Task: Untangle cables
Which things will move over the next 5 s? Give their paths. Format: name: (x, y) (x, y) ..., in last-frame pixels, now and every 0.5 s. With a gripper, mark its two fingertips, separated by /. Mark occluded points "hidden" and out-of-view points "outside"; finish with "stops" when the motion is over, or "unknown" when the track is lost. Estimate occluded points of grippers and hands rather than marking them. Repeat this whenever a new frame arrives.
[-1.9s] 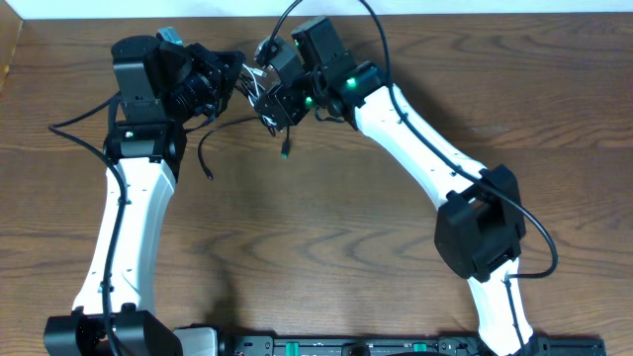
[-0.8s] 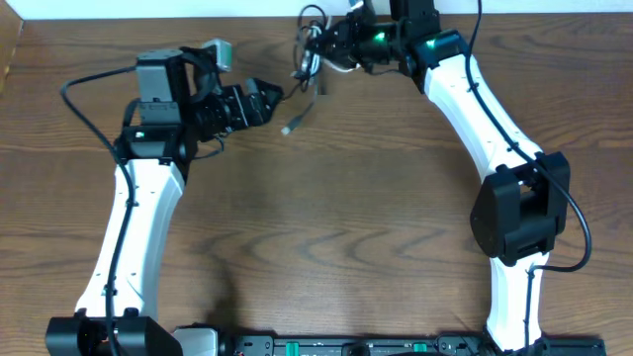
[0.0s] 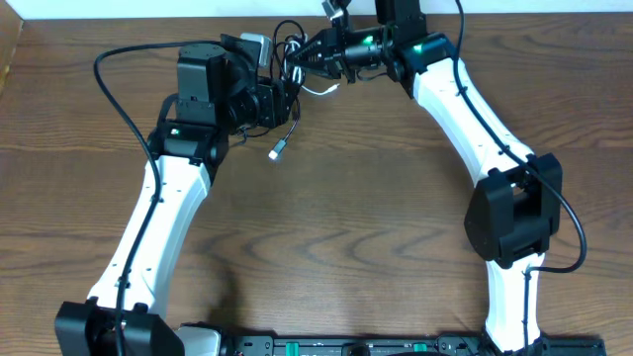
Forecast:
white cable: (298, 67) (301, 73) (299, 85) (298, 96) (302, 100) (310, 99) (317, 97) (346, 85) (341, 110) (313, 124) (311, 111)
thin black cable: (287, 73) (291, 77) (292, 94) (293, 110) (299, 116) (308, 116) (317, 115) (344, 93) (338, 110) (324, 127) (291, 125)
black cable with silver USB plug: (290, 83) (290, 85) (291, 96) (292, 106) (303, 109) (321, 106) (339, 103) (370, 93) (375, 110) (328, 129) (324, 125)
robot's left gripper: (272, 82)/(297, 87) (284, 83)/(295, 85) (293, 83)/(295, 83) (289, 94)/(290, 94) (289, 96)/(290, 96) (292, 97)/(294, 97) (278, 96)/(279, 96) (258, 91)/(259, 91) (247, 112)/(248, 111) (280, 104)/(281, 104) (297, 75)/(298, 76)
robot's right gripper: (289, 63)/(289, 63) (286, 64)/(286, 64) (282, 66)/(282, 66) (313, 65)/(328, 68) (291, 78)/(308, 76) (286, 78)/(297, 77) (351, 89)/(351, 89) (458, 83)/(458, 83) (492, 111)/(492, 111) (436, 100)/(470, 103) (337, 94)/(366, 83)

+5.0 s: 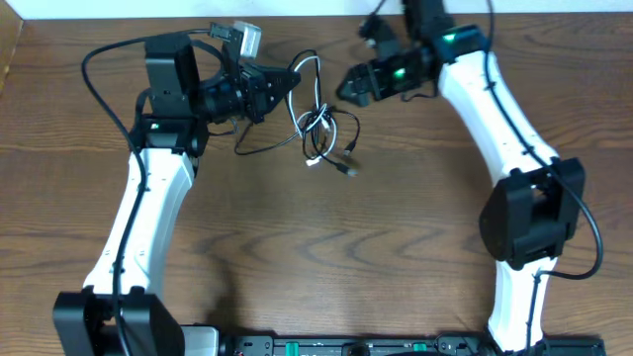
white cable: (311, 111) (305, 117) (295, 129) (291, 131) (297, 117) (297, 120) (295, 128) (290, 135) (282, 144) (276, 150) (363, 130)
thin black cable: (291, 125) (291, 133) (282, 144) (279, 146) (285, 136) (274, 124) (258, 112) (254, 104) (258, 100) (256, 103) (287, 100)
black cable with silver USB plug: (324, 125) (318, 131) (314, 138) (312, 139) (316, 132) (307, 135) (295, 141) (291, 146) (291, 150) (280, 157) (366, 125)
robot's left gripper: (297, 75)/(298, 76) (301, 75)/(302, 75) (304, 79)/(304, 79) (304, 77)/(304, 78) (301, 74)/(302, 74) (296, 68)/(297, 68) (264, 33)/(265, 33) (248, 28)/(248, 28) (249, 28)/(249, 28) (252, 29)/(253, 29) (220, 52)/(221, 51)
robot's right gripper: (337, 94)/(366, 83) (328, 111)/(346, 92) (306, 135)/(309, 119) (290, 133)/(291, 123) (295, 111)/(302, 109) (298, 118)/(307, 120) (331, 129)/(343, 131) (346, 107)/(365, 109) (301, 118)/(313, 113) (273, 141)/(281, 137) (404, 130)/(404, 130)

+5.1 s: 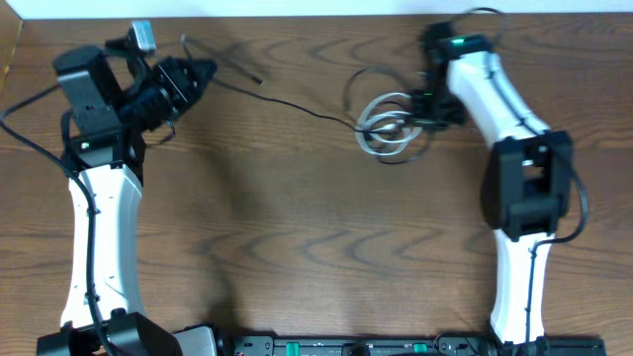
white cable: (385, 125) (418, 118) (391, 123) (351, 129) (356, 127) (351, 127) (345, 124) (338, 121) (352, 133) (350, 131) (333, 129)
thin black cable: (295, 99) (320, 131) (318, 147) (302, 148) (309, 148) (311, 150) (306, 147) (302, 143) (297, 144) (297, 144) (279, 131)
black cable with silver USB plug: (388, 117) (420, 112) (389, 113) (362, 119) (364, 117) (362, 117) (367, 117) (372, 117) (366, 127) (364, 127) (332, 125)
robot's left gripper: (211, 70)/(212, 70) (195, 102)/(201, 100) (258, 91)/(295, 102) (289, 87)/(324, 106) (321, 107)/(343, 121) (323, 105)/(339, 114) (327, 108)/(328, 108) (302, 100)/(303, 101) (297, 102)/(298, 102) (298, 104)/(299, 104) (300, 92)/(301, 92)
robot's right gripper: (433, 130)/(433, 130) (436, 120)/(436, 120) (382, 104)/(382, 104) (351, 106)/(351, 106) (350, 101)/(350, 101) (345, 103)/(345, 103) (382, 100)/(382, 100) (417, 103)/(417, 103) (409, 117)/(409, 117) (407, 119)/(410, 118) (383, 107)/(418, 101)

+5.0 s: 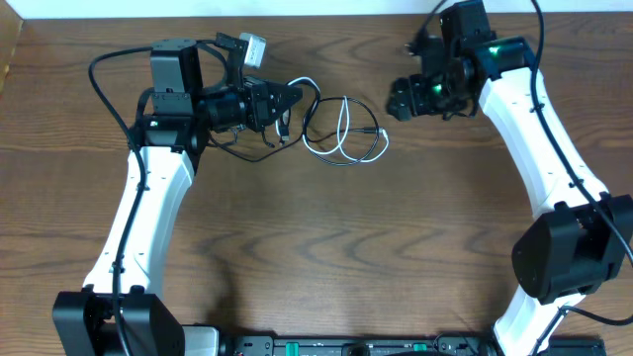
white cable: (333, 129) (328, 121) (329, 100) (330, 100) (325, 109) (320, 117) (323, 130) (335, 152) (348, 165) stops
thin black cable: (279, 131) (281, 129) (282, 118) (285, 114) (286, 111) (287, 108) (301, 103) (338, 97) (380, 82) (435, 89) (435, 113)
black cable with silver USB plug: (332, 125) (330, 121) (332, 100) (331, 95) (323, 95) (316, 95) (313, 103) (316, 130) (319, 141) stops
robot's left gripper: (300, 92)/(301, 92) (308, 84)/(309, 85) (308, 67)/(309, 67) (300, 43)/(301, 43) (298, 40)/(298, 40) (298, 39)/(298, 39) (300, 54)/(303, 50) (279, 93)/(301, 86) (284, 102)/(307, 99) (279, 107)/(304, 106) (279, 109)/(304, 107)
robot's right gripper: (383, 107)/(418, 101) (325, 120)/(348, 113) (342, 123)/(360, 122) (379, 144)/(400, 145) (353, 119)/(375, 112) (308, 102)/(322, 93) (321, 100)/(321, 100) (360, 100)/(360, 100) (427, 26)/(427, 26) (572, 67)/(572, 67) (559, 129)/(566, 134)

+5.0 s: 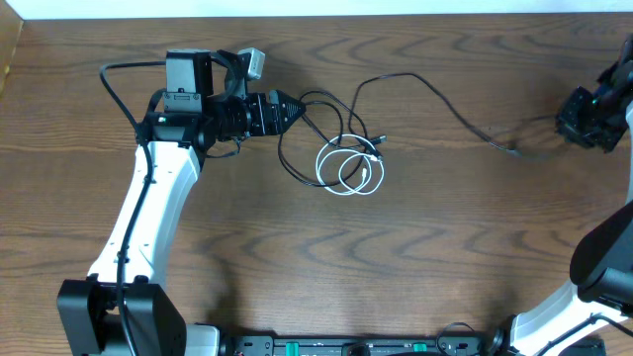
white cable: (350, 166) (350, 166) (350, 166) (350, 166) (360, 161) (371, 155) (377, 152) stops
thin black cable: (435, 113) (450, 125) (450, 125) (452, 125) (510, 126) (568, 128) (602, 130) (596, 136) stops
robot's right gripper: (559, 129)/(566, 134) (454, 91)/(495, 89) (433, 114)/(456, 108) (443, 115)/(443, 114) outside outside (610, 45)/outside (454, 61)/(495, 68) (403, 86)/(445, 81) stops

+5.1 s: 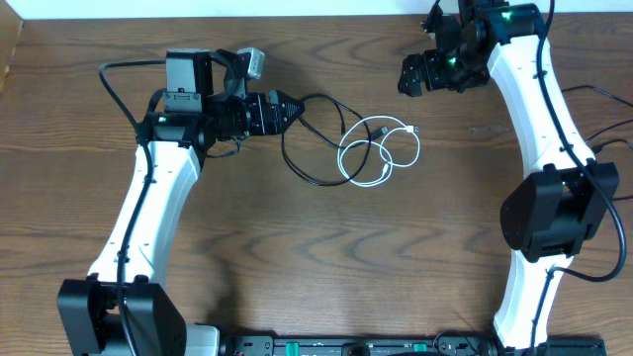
white cable: (377, 152) (377, 152) (377, 152) (377, 152) (377, 152) (377, 152) (377, 152) (377, 154) (338, 163) (310, 168) (306, 168)
black cable with silver USB plug: (325, 139) (325, 139) (325, 139) (325, 139) (326, 139) (326, 139) (326, 139) (342, 129) (318, 118) (290, 113) (279, 111)
robot's left gripper: (277, 108)/(303, 107) (276, 107)/(302, 107) (273, 107)/(298, 106) (266, 116)/(293, 114) (288, 147)/(313, 145) (308, 173)/(339, 164) (302, 187)/(329, 174) (313, 163)/(314, 162) (325, 60)/(327, 60) (290, 11)/(292, 11) outside
robot's right gripper: (400, 87)/(442, 82) (400, 87)/(442, 82) (400, 87)/(442, 82) (400, 87)/(442, 82) (396, 88)/(438, 87) (395, 85)/(437, 87) (395, 87)/(437, 91) (400, 93)/(438, 97) (379, 96)/(417, 97) (353, 98)/(387, 91) (319, 115)/(345, 102)

